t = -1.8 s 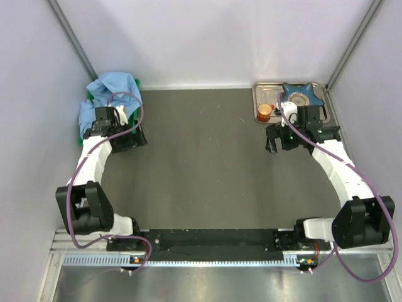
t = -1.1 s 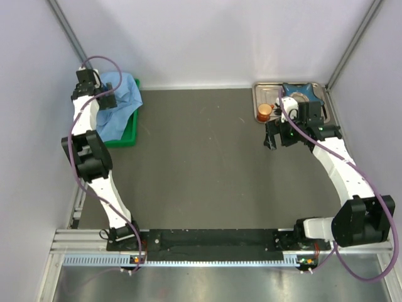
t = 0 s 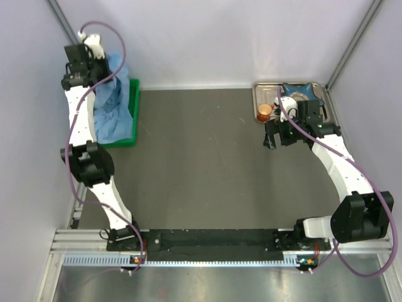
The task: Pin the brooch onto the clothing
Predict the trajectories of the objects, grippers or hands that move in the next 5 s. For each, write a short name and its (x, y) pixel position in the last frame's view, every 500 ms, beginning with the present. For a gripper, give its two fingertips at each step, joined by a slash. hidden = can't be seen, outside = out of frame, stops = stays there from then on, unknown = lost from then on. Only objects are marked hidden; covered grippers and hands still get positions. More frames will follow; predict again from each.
light blue shirt: (108, 101) (145, 87) (198, 107) (200, 120) (217, 151) (222, 173) (222, 174) (222, 174) (229, 168) (233, 167) (232, 168)
robot's left gripper: (113, 75)/(113, 75) (160, 19)/(160, 19) (166, 19)/(166, 19) (158, 33)/(158, 33) (247, 176)/(247, 178) (188, 120)/(197, 132) (164, 129)/(175, 129) (163, 128)/(174, 127) (167, 125)/(179, 128) (196, 123)/(203, 133) (185, 139)/(185, 139)
robot's right gripper: (264, 144)/(282, 137) (262, 142)/(280, 136) (261, 140)/(279, 134) (262, 135)/(280, 129) (280, 128)/(297, 128) (261, 137)/(276, 134) (225, 166)/(231, 155) (221, 171)/(223, 163) (254, 143)/(254, 143) (285, 145)/(285, 145) (288, 141)/(288, 141)

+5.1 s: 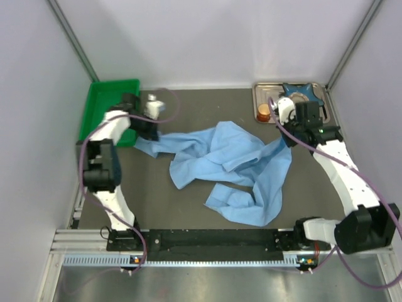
light blue shirt: (231, 167) (226, 165) (226, 165) (225, 166) (225, 166) (225, 166) (225, 166) (226, 167) (221, 155) (218, 115) (205, 116)
robot's left gripper: (159, 140)/(159, 140) (135, 136)/(147, 140) (189, 147)/(192, 158) (200, 169)/(200, 185) (194, 159)/(196, 170) (197, 159)/(199, 171) (199, 165)/(200, 168) (183, 136)/(183, 136) (176, 109)/(176, 109) (145, 60)/(145, 60) (103, 76)/(103, 76)
robot's right gripper: (285, 137)/(285, 137) (273, 127)/(273, 127) (271, 128)/(271, 128) (271, 128)/(271, 128) (270, 128)/(270, 128) (270, 128)/(270, 128) (271, 128)/(271, 128) (271, 127)/(271, 127) (269, 108)/(269, 108) (276, 55)/(276, 55) (302, 65)/(302, 65)

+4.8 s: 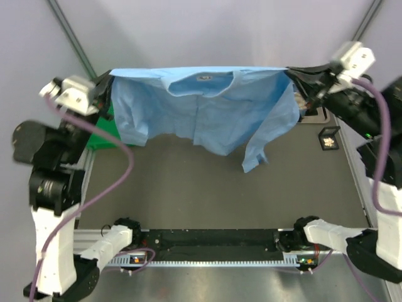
light blue shirt: (205, 107) (204, 135) (208, 167) (209, 169) (209, 170) (209, 170) (210, 169) (213, 169) stops
robot's left gripper: (113, 69)/(113, 69) (88, 70)/(88, 70) (142, 87)/(142, 87) (147, 103)/(161, 107) (113, 131)/(130, 135) (105, 187)/(119, 188) (116, 192)/(117, 192) (161, 150)/(161, 150) (166, 152)/(176, 160) (153, 159)/(159, 167) (157, 163)/(157, 163)
robot's right gripper: (286, 67)/(286, 67) (303, 55)/(303, 55) (247, 65)/(247, 65) (241, 101)/(257, 93) (256, 128)/(272, 118) (249, 145)/(262, 136) stops

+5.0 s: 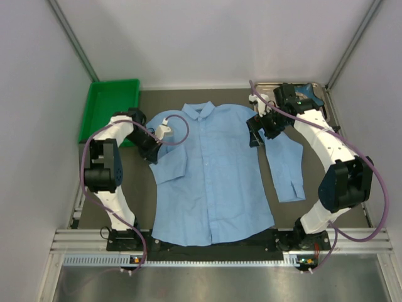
light blue shirt: (215, 170) (207, 170) (207, 170) (205, 170) (200, 167) (199, 167) (200, 169) stops
robot's left gripper: (156, 163)/(156, 163) (95, 178)/(95, 178) (75, 210)/(75, 210) (85, 166)/(85, 166) (54, 129)/(54, 129) (53, 127)/(53, 127) (67, 179)/(67, 179) (63, 182)/(75, 186) (110, 151)/(124, 159) (118, 151)/(132, 156) (123, 146)/(136, 152)
robot's right gripper: (251, 145)/(265, 136) (251, 146)/(265, 136) (252, 146)/(266, 136) (252, 145)/(266, 136) (252, 145)/(266, 135) (252, 145)/(266, 135) (252, 145)/(266, 135) (255, 146)/(269, 136) (276, 183)/(289, 170) (275, 202)/(285, 189) (286, 160)/(286, 160)

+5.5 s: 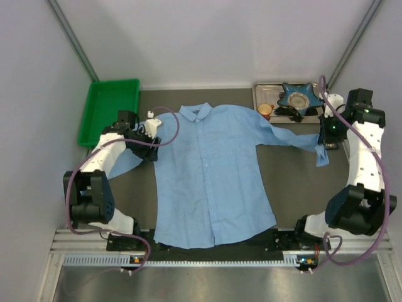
robot's left gripper: (148, 154)/(157, 160) (185, 140)/(192, 150) (246, 140)/(249, 150) (257, 138)/(258, 148) (263, 142)/(263, 145) (254, 149)/(254, 149) stops
robot's right gripper: (320, 143)/(320, 143) (317, 129)/(317, 129) (317, 129)/(317, 129) (317, 131)/(317, 131) (318, 131)/(318, 131) (331, 136)/(331, 136) (333, 157)/(333, 157) (341, 163)/(341, 163) (339, 168)/(350, 166) (345, 161)/(360, 158) (343, 156)/(356, 153)

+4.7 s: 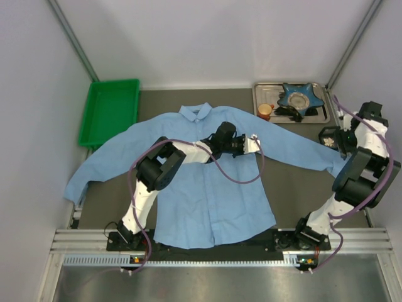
robot's left gripper: (251, 148)/(251, 148) (253, 143)/(254, 150) (261, 136)/(262, 142) (254, 146)/(255, 149) (255, 134)/(258, 149) (206, 103)/(220, 119) (181, 112)/(196, 118) (189, 115)/(201, 122) stops
robot's right gripper: (346, 159)/(360, 156) (338, 157)/(347, 156) (335, 168)/(335, 168) (342, 176)/(342, 176) (338, 166)/(350, 164) (333, 118)/(355, 115) (321, 133)/(336, 134) (320, 142)/(335, 143) stops

